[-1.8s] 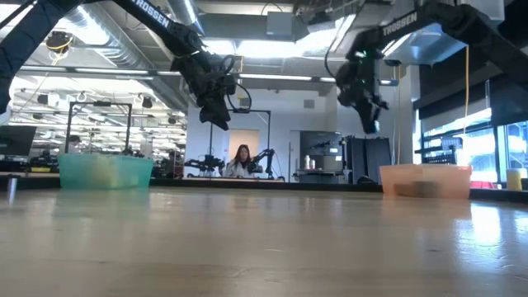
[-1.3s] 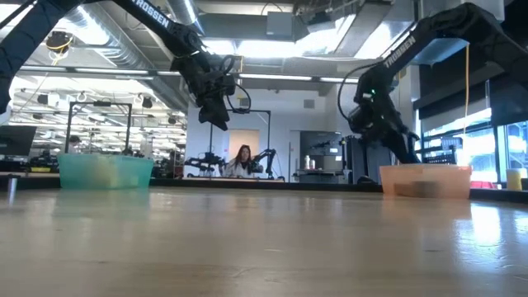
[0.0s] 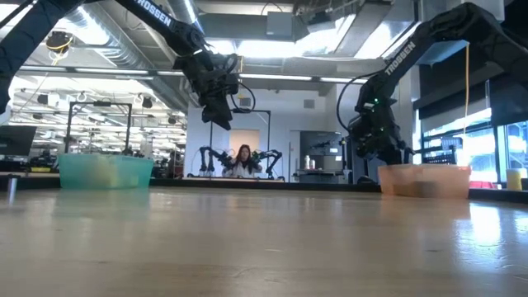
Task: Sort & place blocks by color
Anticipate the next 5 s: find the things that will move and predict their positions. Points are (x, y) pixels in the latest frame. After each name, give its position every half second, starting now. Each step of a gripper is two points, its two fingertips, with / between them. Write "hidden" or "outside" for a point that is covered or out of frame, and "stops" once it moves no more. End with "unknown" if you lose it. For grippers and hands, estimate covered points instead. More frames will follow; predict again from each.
robot's left gripper: (230, 127)/(232, 119) (229, 128)/(231, 121) (223, 117)/(225, 109) (216, 62)/(215, 51) outside outside outside outside (114, 19)/(114, 19) (128, 39)/(128, 39) (142, 66)/(142, 66)
robot's right gripper: (401, 181)/(404, 182) (402, 180)/(408, 181) (387, 134)/(394, 138) (372, 24)/(364, 41) (371, 4)/(365, 20) outside outside outside outside (432, 17)/(432, 17) (414, 48)/(414, 48)

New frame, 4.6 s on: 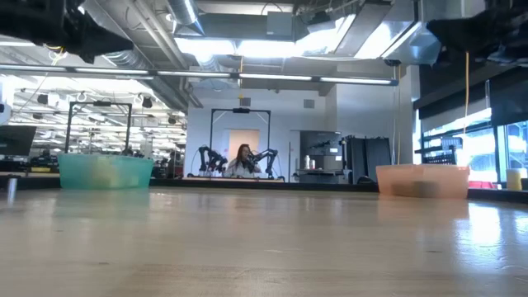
robot's left gripper: (132, 44)/(132, 44) (144, 70)/(144, 70) (148, 91)/(148, 91) stops
robot's right gripper: (429, 24)/(429, 24) (413, 51)/(413, 51) (413, 60)/(413, 60) (411, 78)/(411, 78) (411, 77)/(411, 77) (411, 77)/(411, 77) (411, 77)/(411, 77) (419, 69)/(419, 69) stops

